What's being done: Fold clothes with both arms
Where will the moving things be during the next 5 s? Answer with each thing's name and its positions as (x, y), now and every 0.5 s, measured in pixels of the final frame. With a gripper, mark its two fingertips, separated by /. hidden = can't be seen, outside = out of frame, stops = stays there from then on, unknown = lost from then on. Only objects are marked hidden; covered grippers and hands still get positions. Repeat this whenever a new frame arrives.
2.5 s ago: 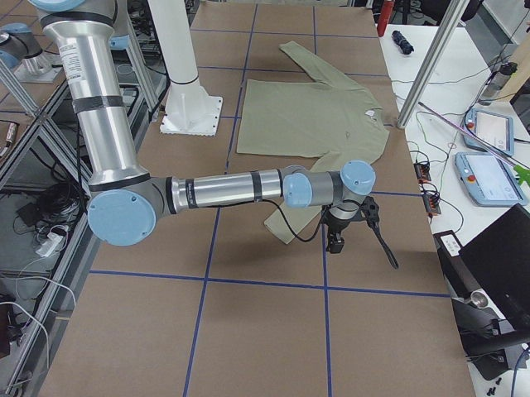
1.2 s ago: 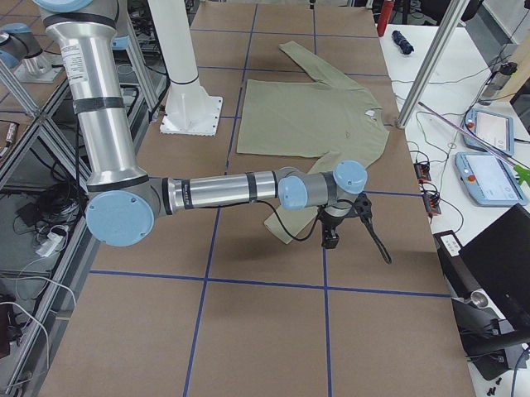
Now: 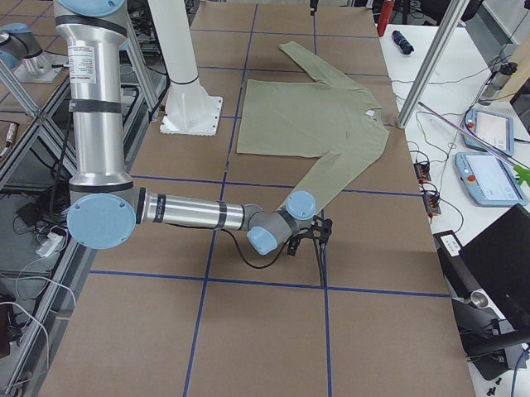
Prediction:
olive green long-sleeved shirt: (315, 127) (315, 127) (315, 127) (315, 127) (315, 125) (314, 122) (313, 118) (311, 114) stops
robot's right gripper: (300, 228)/(293, 250) (297, 230)/(290, 249) (294, 232)/(288, 246) (289, 238)/(289, 238) (290, 222)/(290, 223) (313, 170)/(312, 170) (336, 117)/(336, 117) (350, 78)/(350, 78) (333, 71)/(333, 72) (327, 70)/(327, 70) (332, 63)/(327, 72)

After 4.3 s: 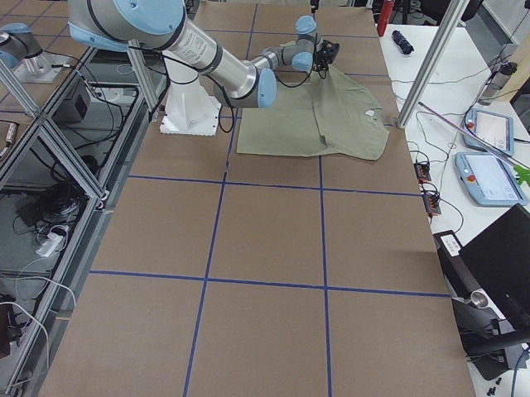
robot's left gripper: (316, 11)/(313, 15) (316, 11)/(313, 15) (311, 20)/(307, 24) (303, 29)/(302, 33) (296, 38)/(296, 42) (294, 39)/(294, 44) (293, 40)/(293, 44) stops
robot's right gripper: (327, 70)/(327, 70) (330, 68)/(328, 72) (335, 55)/(328, 70) (340, 67)/(332, 84) (343, 86)/(335, 104) stops

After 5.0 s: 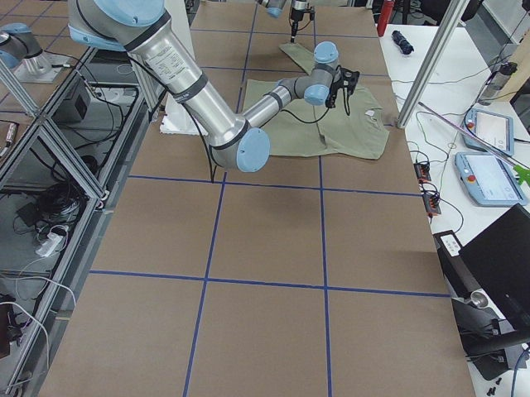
robot's left gripper: (292, 43)/(292, 43) (294, 41)/(294, 41) (310, 40)/(310, 40) (331, 59)/(331, 59) (342, 104)/(342, 104) (338, 121)/(339, 121) (326, 107)/(331, 105) (305, 80)/(309, 77) (294, 62)/(296, 61) (288, 61)/(289, 61) (288, 62)/(289, 61)
robot's right gripper: (341, 89)/(334, 107) (344, 94)/(336, 113) (348, 122)/(341, 141) (346, 150)/(340, 173) (343, 160)/(338, 183) (344, 161)/(339, 184) (342, 153)/(336, 176) (314, 134)/(307, 154) (268, 126)/(258, 141) (243, 137)/(232, 150) (240, 140)/(230, 153)

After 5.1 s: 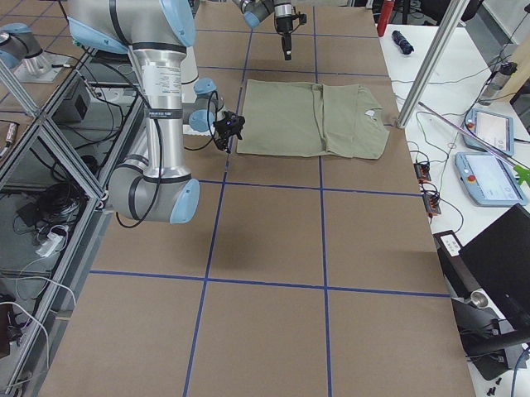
robot's left gripper: (287, 62)/(289, 62) (287, 62)/(289, 62) (287, 62)/(289, 62) (287, 61)/(289, 61) (281, 65)/(285, 65) (263, 77)/(267, 80) (254, 81)/(258, 86) (253, 80)/(257, 85) (251, 80)/(254, 85) (249, 81)/(251, 86) (248, 83)/(248, 83)
robot's right gripper: (241, 141)/(230, 153) (242, 145)/(232, 157) (242, 147)/(235, 155) (239, 150)/(239, 151) (240, 146)/(239, 147) stops

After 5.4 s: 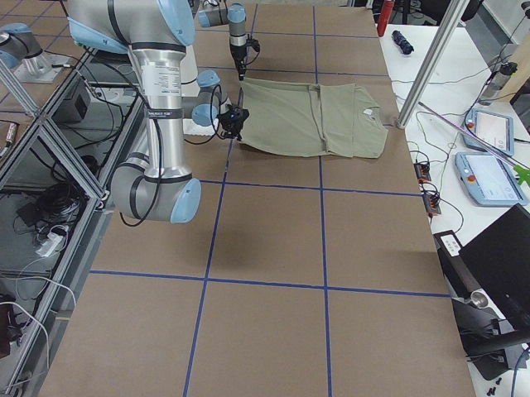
olive green long-sleeved shirt: (311, 118) (311, 118) (311, 118) (311, 118) (322, 119) (330, 119) (334, 119) stops
robot's left gripper: (242, 81)/(242, 81) (238, 78)/(238, 78) (237, 76)/(237, 76) (254, 70)/(254, 71) (295, 70)/(295, 70) (325, 67)/(325, 67) (343, 72)/(343, 72) (350, 76)/(350, 76) stops
robot's right gripper: (240, 140)/(240, 141) (230, 141)/(230, 141) (228, 134)/(228, 135) (250, 129)/(250, 129) (298, 125)/(297, 126) (338, 131)/(337, 131) (354, 136)/(354, 136) (358, 150)/(357, 150) (357, 153)/(357, 153) (360, 141)/(356, 147) (343, 135)/(336, 147)

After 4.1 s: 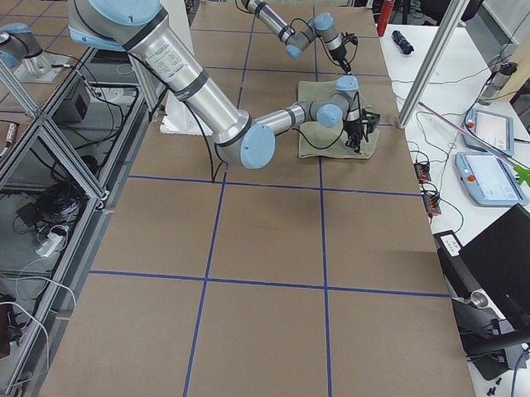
robot's left gripper: (350, 78)/(350, 78) (348, 77)/(350, 80) (348, 75)/(350, 77) (347, 74)/(350, 76) (348, 73)/(350, 76) (348, 72)/(351, 74) (348, 71)/(351, 74) (348, 69)/(351, 71) stops
robot's right gripper: (358, 152)/(357, 152) (358, 136)/(353, 145) (336, 137)/(327, 149) (315, 145)/(305, 158) (308, 149)/(299, 161) (303, 154)/(299, 159) (296, 155)/(296, 155) (291, 150)/(291, 150) (298, 151)/(295, 155) (306, 151)/(296, 163) (306, 152)/(297, 164)

